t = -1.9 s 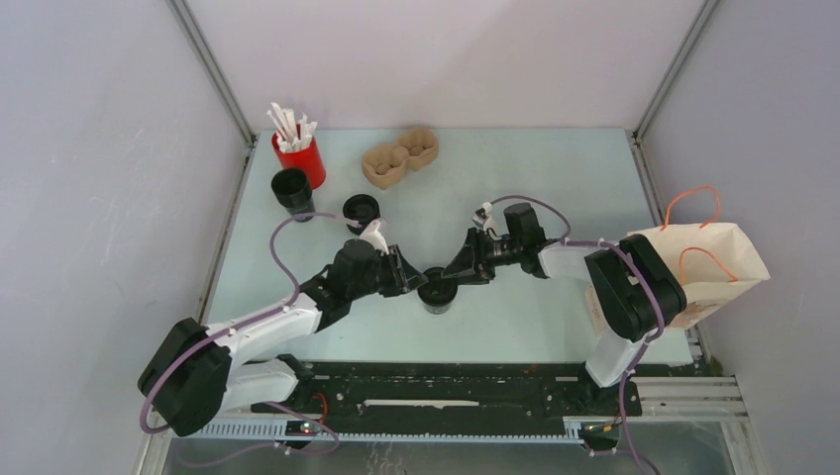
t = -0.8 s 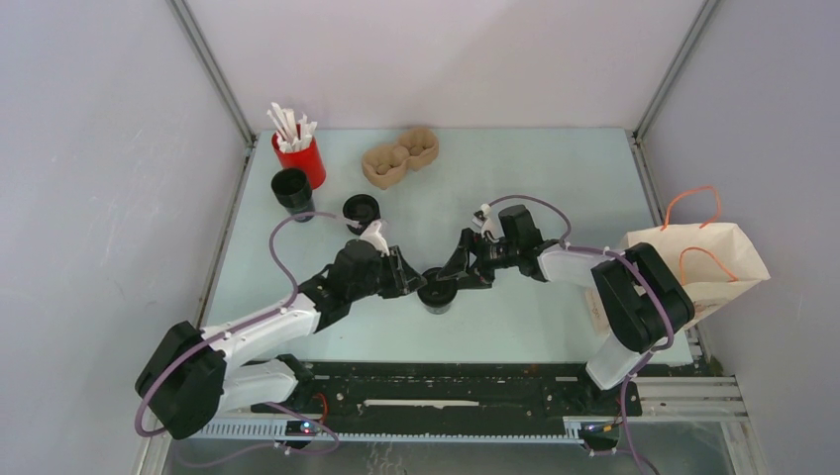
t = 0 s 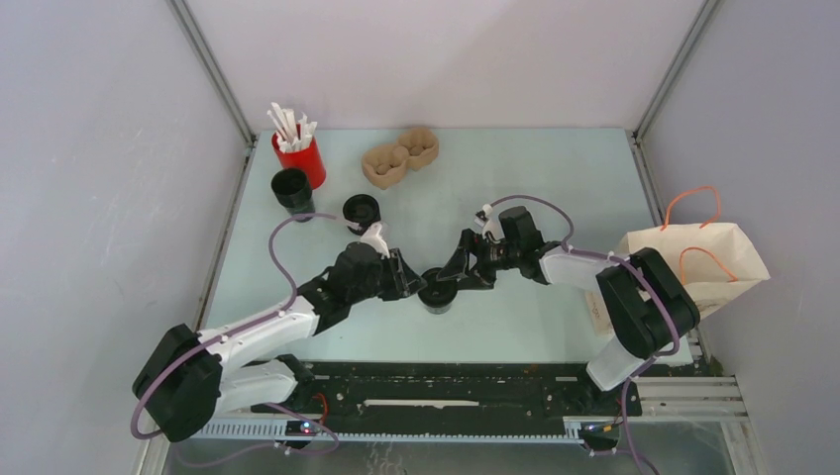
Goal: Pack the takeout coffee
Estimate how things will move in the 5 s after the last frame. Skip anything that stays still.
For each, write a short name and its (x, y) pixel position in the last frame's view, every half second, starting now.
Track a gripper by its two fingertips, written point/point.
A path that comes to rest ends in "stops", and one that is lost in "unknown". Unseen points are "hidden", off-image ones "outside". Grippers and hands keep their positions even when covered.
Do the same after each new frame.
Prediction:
robot's left gripper: (417, 284)/(425, 283) (412, 285)/(430, 284) (400, 280)/(422, 278) (410, 293)/(419, 289) (412, 293)/(419, 290) (418, 293)/(422, 291) (419, 294)/(424, 293) (411, 295)/(421, 293) (396, 292)/(416, 288) (408, 283)/(432, 281) (417, 293)/(435, 289)
robot's right gripper: (438, 279)/(454, 287) (445, 282)/(463, 291) (445, 277)/(463, 286) (457, 274)/(466, 279) (456, 281)/(462, 285) (455, 283)/(459, 285) (453, 276)/(459, 280) (456, 282)/(464, 288) (460, 277)/(476, 287) (452, 280)/(469, 289) (446, 279)/(461, 286)

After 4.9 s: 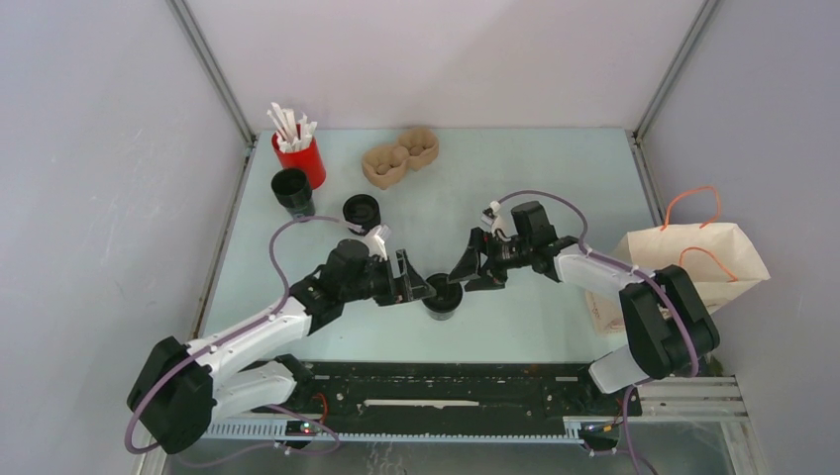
robot's right gripper: (447, 280)/(463, 288) (442, 286)/(456, 292) (440, 289)/(454, 294) (442, 287)/(453, 293) (441, 293)/(448, 300) (439, 290)/(446, 298) (442, 285)/(459, 291) (440, 280)/(452, 286) (441, 281)/(449, 286) (443, 278)/(461, 286) (453, 284)/(470, 291)

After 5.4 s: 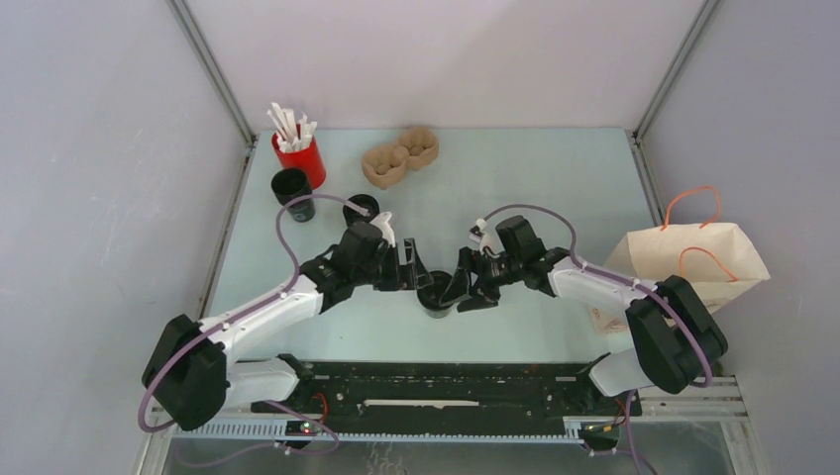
robot's left gripper: (407, 280)/(432, 279) (414, 288)/(436, 288) (420, 299)/(442, 299) (400, 284)/(425, 281) (415, 284)/(433, 283) stops
robot's right gripper: (441, 301)/(457, 307) (442, 280)/(457, 289) (440, 267)/(456, 276) (449, 281)/(472, 284) (447, 296)/(464, 308) (442, 291)/(453, 301) (443, 289)/(454, 299) (439, 277)/(453, 288) (440, 281)/(451, 291) (442, 298)/(450, 305) (442, 293)/(454, 303)

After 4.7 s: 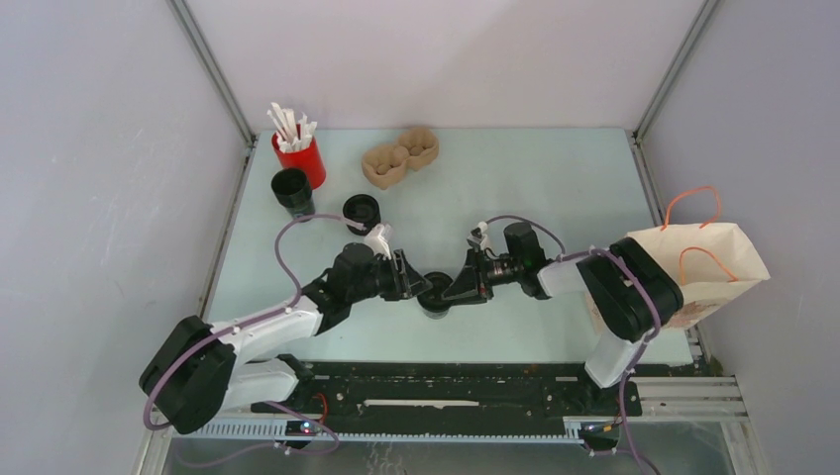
robot's right gripper: (443, 300)/(447, 305) (438, 297)/(453, 307) (435, 302)/(449, 312) (444, 299)/(462, 304) (425, 298)/(432, 299) (436, 292)/(443, 293) (447, 282)/(457, 287) (448, 285)/(452, 288) (442, 275)/(453, 281) (442, 278)/(452, 284) (449, 299)/(464, 307)

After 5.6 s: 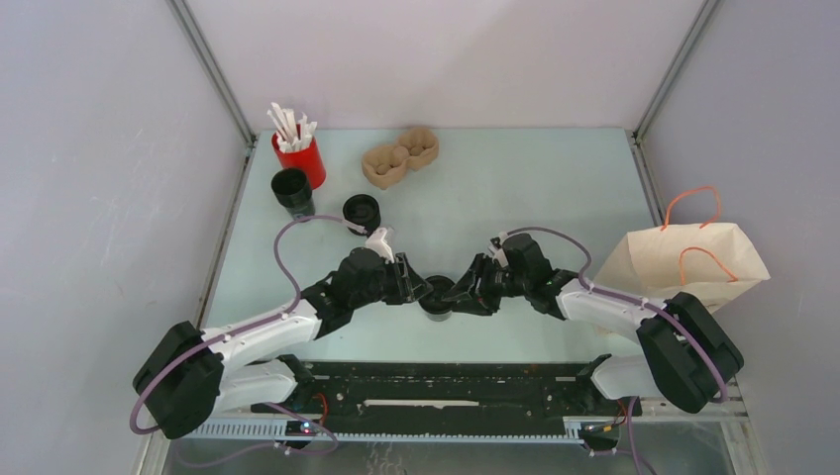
robot's left gripper: (420, 289)/(430, 288) (418, 288)/(429, 287) (419, 290)/(429, 289) (409, 298)/(430, 298) (405, 298)/(430, 297) (402, 295)/(426, 294) (407, 295)/(426, 294) (409, 292)/(424, 292) stops
robot's right gripper: (443, 297)/(452, 307) (442, 297)/(448, 304) (443, 302)/(462, 314) (440, 302)/(458, 311) (435, 291)/(447, 296) (431, 278)/(449, 283) (442, 296)/(459, 310) (429, 295)/(439, 308) (432, 296)/(439, 304) (432, 282)/(449, 293) (435, 283)/(447, 287)

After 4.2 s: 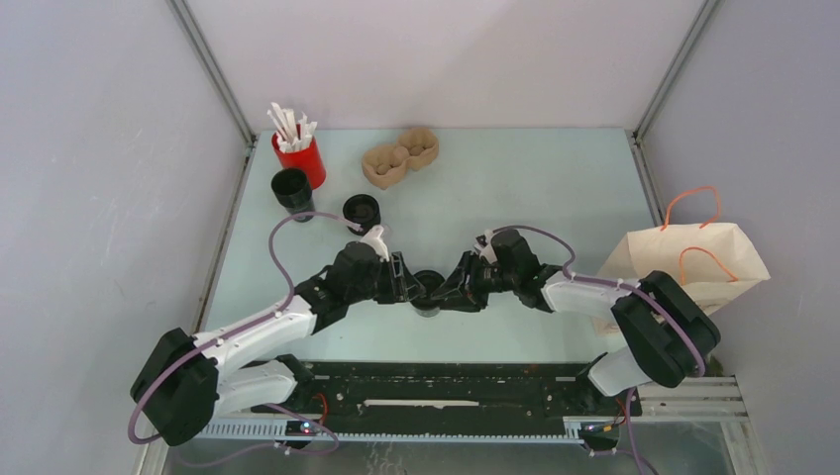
robot's left gripper: (411, 290)/(423, 289) (412, 289)/(425, 288) (413, 289)/(425, 288) (415, 290)/(426, 289) (416, 290)/(425, 288) (417, 286)/(426, 283) (418, 285)/(429, 283) (408, 293)/(425, 290) (395, 296)/(419, 289) (400, 297)/(419, 288) (405, 297)/(418, 291)
robot's right gripper: (431, 296)/(439, 306) (434, 271)/(450, 278) (437, 284)/(447, 288) (440, 286)/(445, 290) (437, 287)/(442, 291) (436, 288)/(442, 292) (436, 285)/(444, 287) (433, 283)/(445, 285) (434, 284)/(456, 287) (428, 283)/(449, 289) (429, 288)/(445, 296)

